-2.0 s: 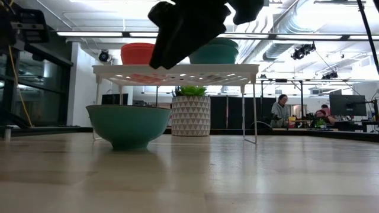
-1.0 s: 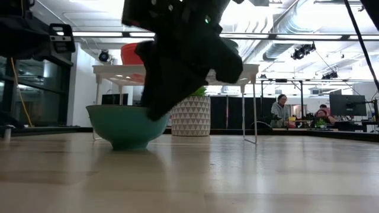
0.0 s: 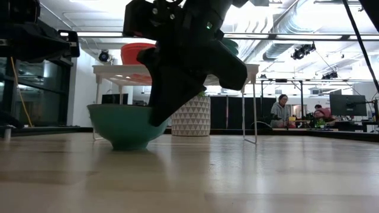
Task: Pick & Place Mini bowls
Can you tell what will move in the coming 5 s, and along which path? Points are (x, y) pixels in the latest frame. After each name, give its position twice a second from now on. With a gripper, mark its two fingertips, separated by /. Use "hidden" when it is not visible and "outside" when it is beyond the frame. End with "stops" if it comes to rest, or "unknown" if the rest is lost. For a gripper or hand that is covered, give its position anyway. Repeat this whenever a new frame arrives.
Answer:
teal mini bowl: (129, 126) (140, 121) (153, 116) (155, 65) (162, 21) (180, 4) (193, 10) (204, 20) (201, 25) (204, 19) (222, 19)
robot's right gripper: (153, 123)/(150, 121) (151, 120)/(151, 119) (164, 111)/(164, 111) (178, 83)/(178, 83) outside outside outside (207, 11)/(207, 11) (210, 19)/(210, 19) (212, 16)/(212, 16) (241, 15)/(241, 15)

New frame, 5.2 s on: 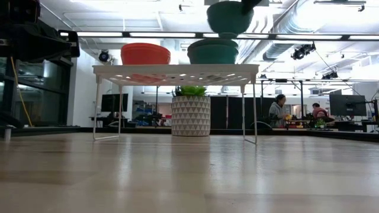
teal mini bowl: (230, 20) (218, 20) (210, 33) (211, 38) (212, 40) (212, 41) (210, 40) (209, 41) (211, 44) stops
robot's right gripper: (243, 14)/(243, 14) (234, 15)/(234, 15) (226, 27)/(226, 27) (225, 34)/(225, 34) (227, 34)/(226, 34) (229, 33)/(227, 33) (222, 31)/(220, 31) (226, 33)/(222, 33) (230, 32)/(222, 33) (225, 14)/(219, 15) outside

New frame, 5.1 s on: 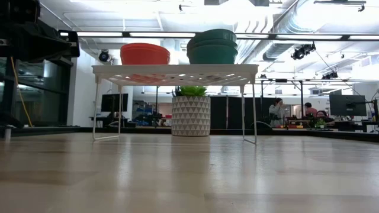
robot's right gripper: outside outside (226, 27)/(226, 27) (227, 31)/(227, 31) outside (300, 30)/(300, 30) (309, 50)/(309, 50) (305, 54)/(305, 54) (305, 63)/(305, 63) (299, 67)/(299, 67) (288, 66)/(288, 66)

